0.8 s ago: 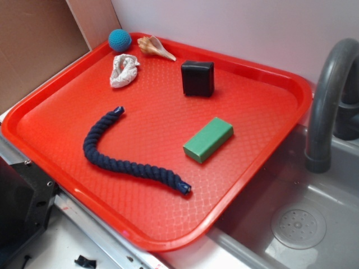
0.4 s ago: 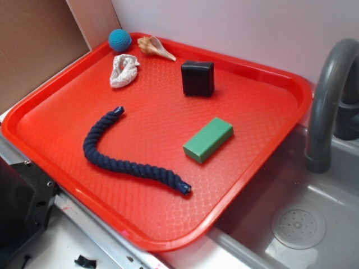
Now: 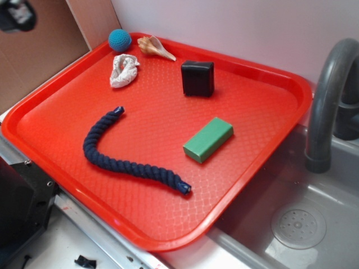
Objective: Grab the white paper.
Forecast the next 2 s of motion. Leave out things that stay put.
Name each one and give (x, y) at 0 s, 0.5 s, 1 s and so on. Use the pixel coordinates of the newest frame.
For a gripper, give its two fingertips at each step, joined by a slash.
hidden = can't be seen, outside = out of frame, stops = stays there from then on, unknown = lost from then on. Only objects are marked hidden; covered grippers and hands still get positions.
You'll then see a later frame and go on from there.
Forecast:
robot's right gripper: outside/(27, 21) (49, 39)/(89, 26) (88, 58)/(123, 46) (106, 74)/(140, 66) (117, 76)/(146, 70)

